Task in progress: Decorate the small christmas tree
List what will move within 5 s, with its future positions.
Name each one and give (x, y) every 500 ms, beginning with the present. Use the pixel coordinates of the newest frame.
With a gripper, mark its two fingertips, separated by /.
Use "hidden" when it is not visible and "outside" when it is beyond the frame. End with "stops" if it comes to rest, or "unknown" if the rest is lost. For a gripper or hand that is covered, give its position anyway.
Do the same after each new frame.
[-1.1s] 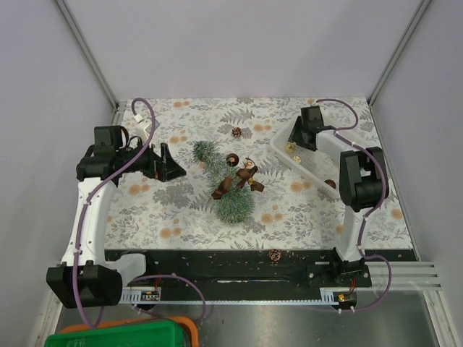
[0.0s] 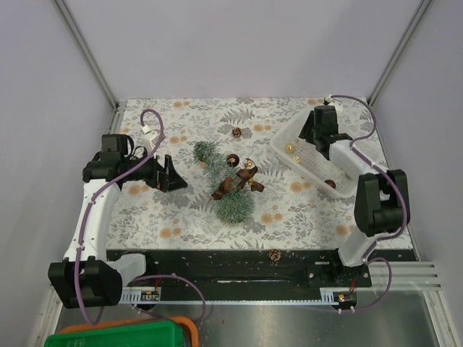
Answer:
dark brown bauble: hidden (294, 178) (288, 199) (278, 209) (267, 206) (256, 204) (259, 198) (262, 197) (264, 197) (260, 203) (255, 210)
robot's left gripper: (173, 177)/(187, 184) (174, 176)/(188, 184) (180, 173)/(193, 182) (189, 176)/(200, 184) stops
robot's right gripper: (304, 133)/(315, 137) (289, 160)/(300, 162) (285, 207)/(294, 209) (262, 221)/(272, 220) (256, 207)/(267, 204) (250, 208)/(260, 205) (254, 203)/(265, 200) (257, 203)/(269, 201) (260, 202)/(272, 200) (256, 206)/(267, 203) (250, 215)/(261, 212)

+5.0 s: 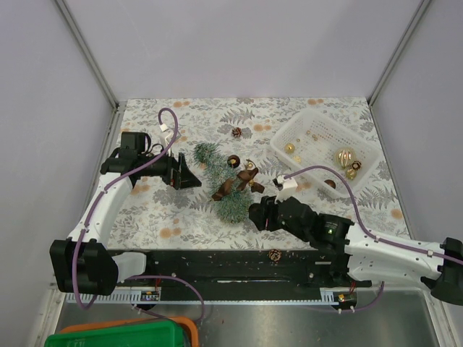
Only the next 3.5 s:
dark brown bauble: (255, 210) (258, 199) (260, 200) (261, 201) (262, 202) (257, 209) (253, 213) (254, 213)
robot's left gripper: (190, 175)/(201, 183) (190, 175)/(201, 183) (190, 175)/(201, 183) (190, 174)/(201, 183) (190, 175)/(201, 183) (190, 175)/(201, 183) (190, 174)/(201, 183) (181, 171)/(194, 177)
robot's right gripper: (250, 215)/(262, 212) (253, 205)/(265, 201) (259, 201)/(272, 197) (255, 201)/(268, 197) (256, 206)/(269, 202) (258, 206)/(272, 202) (258, 206)/(274, 202) (269, 193)/(289, 190)

